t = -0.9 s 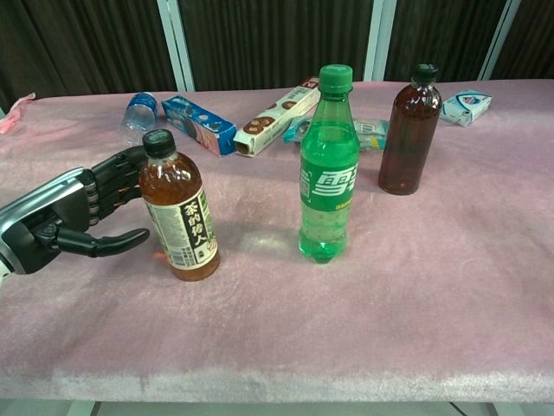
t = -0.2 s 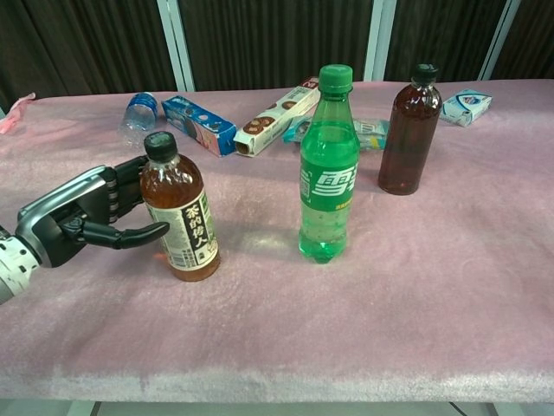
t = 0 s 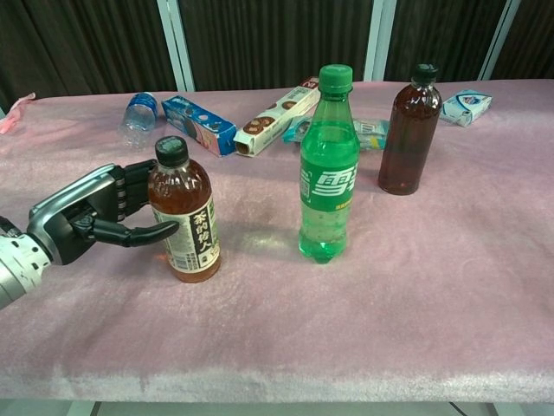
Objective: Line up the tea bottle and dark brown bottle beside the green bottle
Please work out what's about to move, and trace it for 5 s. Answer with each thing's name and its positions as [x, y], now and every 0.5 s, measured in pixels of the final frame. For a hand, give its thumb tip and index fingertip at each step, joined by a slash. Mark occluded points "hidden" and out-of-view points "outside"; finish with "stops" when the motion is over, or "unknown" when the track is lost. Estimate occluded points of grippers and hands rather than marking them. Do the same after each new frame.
tea bottle with cream label: [184, 213] [188, 184] [259, 165] [268, 184] [271, 195] [269, 198] [265, 197] [262, 193] stops
left robot hand: [178, 224]/[189, 167] [183, 191]/[190, 138] [262, 173]/[261, 120] [272, 191]/[270, 140] [276, 202]/[274, 150] [273, 205]/[271, 151] [256, 199]/[254, 134] [196, 189]/[197, 110] outside outside outside

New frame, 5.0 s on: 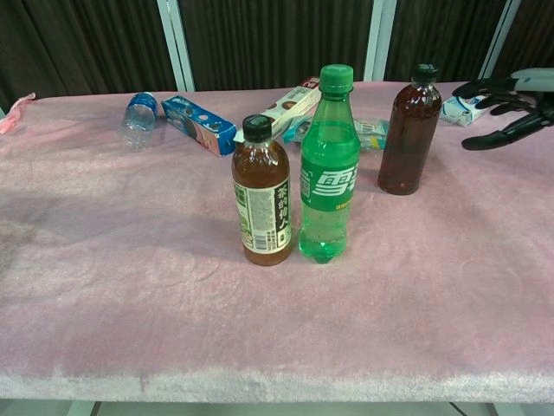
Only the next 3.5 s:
dark brown bottle: [409, 134] [407, 134] [410, 137] [414, 157] [401, 179] [394, 193] stops
right robot hand: [463, 144]/[453, 93] [412, 148]/[409, 103] [410, 137]/[409, 96] [418, 161]/[418, 109] [406, 184]/[407, 132] [407, 195]/[402, 135] [418, 191]/[403, 118] outside

